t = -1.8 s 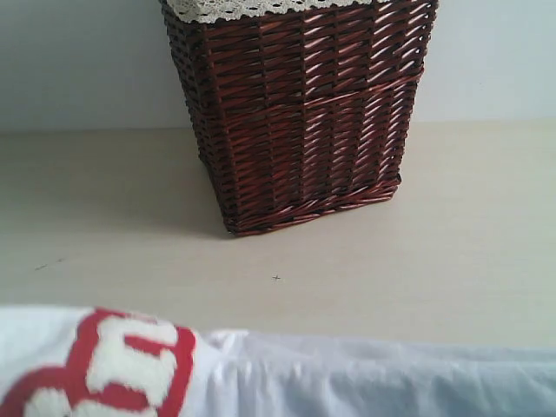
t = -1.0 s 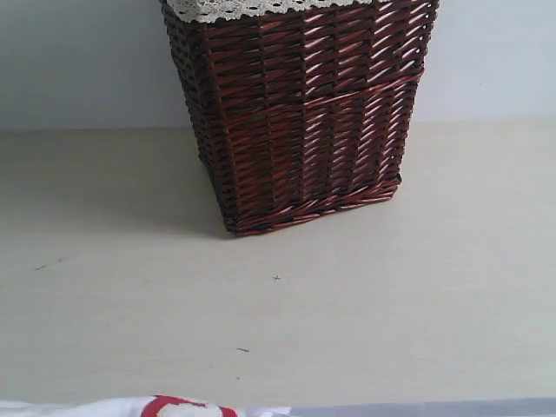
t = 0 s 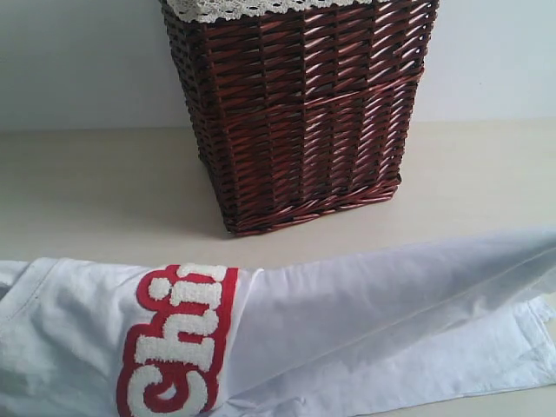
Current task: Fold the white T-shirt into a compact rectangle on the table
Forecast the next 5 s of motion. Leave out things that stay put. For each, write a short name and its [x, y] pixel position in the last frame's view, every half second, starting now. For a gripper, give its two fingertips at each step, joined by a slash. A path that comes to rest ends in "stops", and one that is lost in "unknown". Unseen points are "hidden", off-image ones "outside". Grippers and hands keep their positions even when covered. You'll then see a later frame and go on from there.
white T-shirt with red lettering: [252, 334] [241, 324] [230, 313] [226, 309] stops
robot's right gripper: outside outside outside outside outside outside outside outside outside outside [525, 257]/[526, 257]

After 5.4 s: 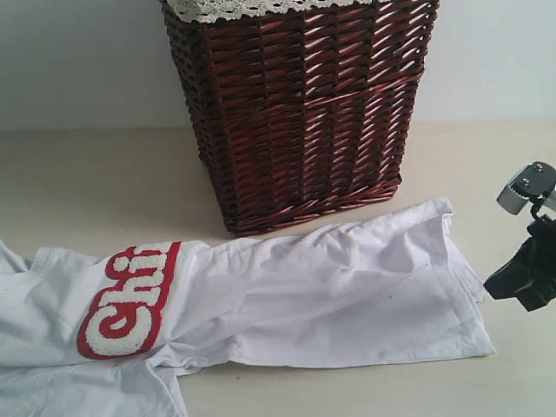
white T-shirt with red lettering: [226, 309] [226, 309] [251, 320] [256, 322] [262, 325] [264, 322] [275, 304] [278, 300] [281, 302] [289, 307] [294, 312]
robot's right gripper: [486, 290]/[486, 290] [468, 287]/[468, 286] [515, 321]/[515, 321] outside [499, 295]/[519, 283] [491, 264]/[492, 264] [539, 196]/[540, 196] [518, 183]/outside [532, 304]/[532, 303] outside [535, 31]/[546, 26]

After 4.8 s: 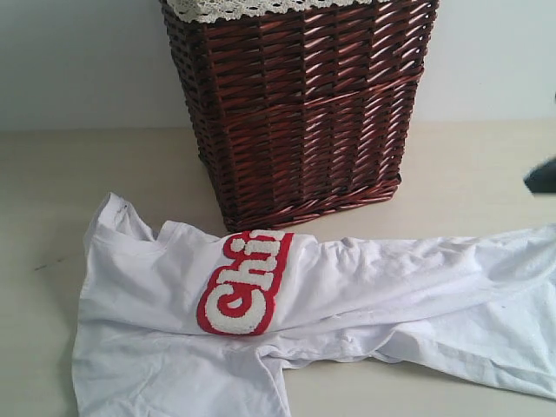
robot's right gripper: [524, 177]/[530, 170] outside outside outside outside outside outside outside outside stops

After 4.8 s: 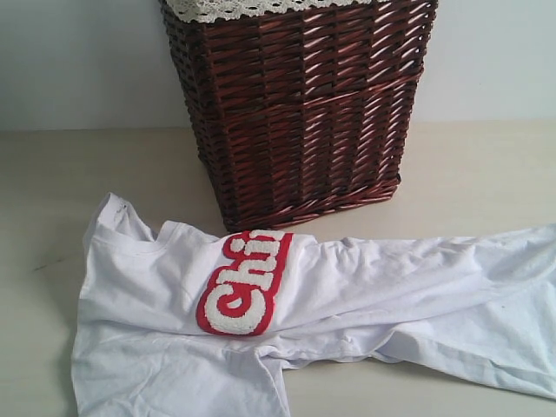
white T-shirt with red lettering: [294, 312] [294, 312] [294, 312] [294, 312] [294, 312] [293, 312] [291, 312] [288, 312] [285, 313] [276, 320] [276, 320]
robot's left gripper: outside outside outside/[10, 326] [68, 254]/[96, 256] [41, 187]/[75, 194] [127, 253]/[127, 254] [110, 258]/[110, 259] [113, 183]/[113, 183] [144, 262]/[145, 262] [134, 286]/[135, 287] outside

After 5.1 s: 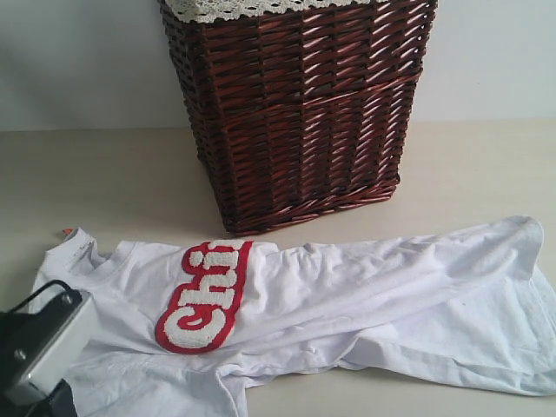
white T-shirt with red lettering: [276, 320] [276, 320] [276, 320] [276, 320] [279, 319] [287, 313] [294, 306] [297, 300] [300, 296] [302, 293] [304, 290]
robot's left gripper: outside outside outside outside [145, 395]/[143, 401] [169, 295]/[170, 299] [183, 255]/[185, 258] [150, 240]/[170, 258] [192, 204]/[211, 223] [204, 303]/[210, 326] [203, 283]/[210, 305]

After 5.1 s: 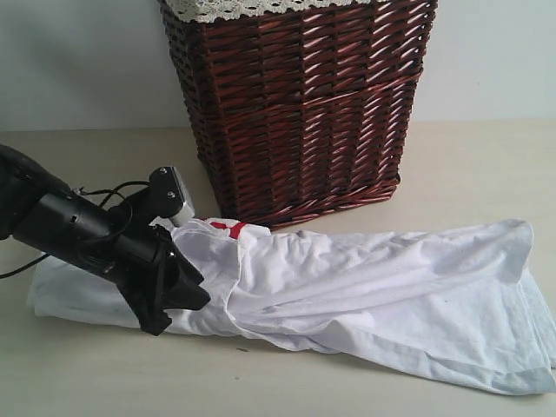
white T-shirt with red lettering: [304, 290] [303, 292] [289, 327] [280, 313] [285, 308] [284, 309] [281, 310] [281, 310] [279, 310] [273, 310] [269, 316]
robot's left gripper: [202, 283]/[209, 305] [193, 293]/[197, 309] [180, 355]/[180, 357] [152, 294]/[153, 296] [176, 310]/[176, 312] [179, 298]/[187, 331] [75, 233]/[102, 255] [24, 273]/[74, 289] outside/[56, 300] [37, 301]/[42, 303] [43, 290]/[48, 292]

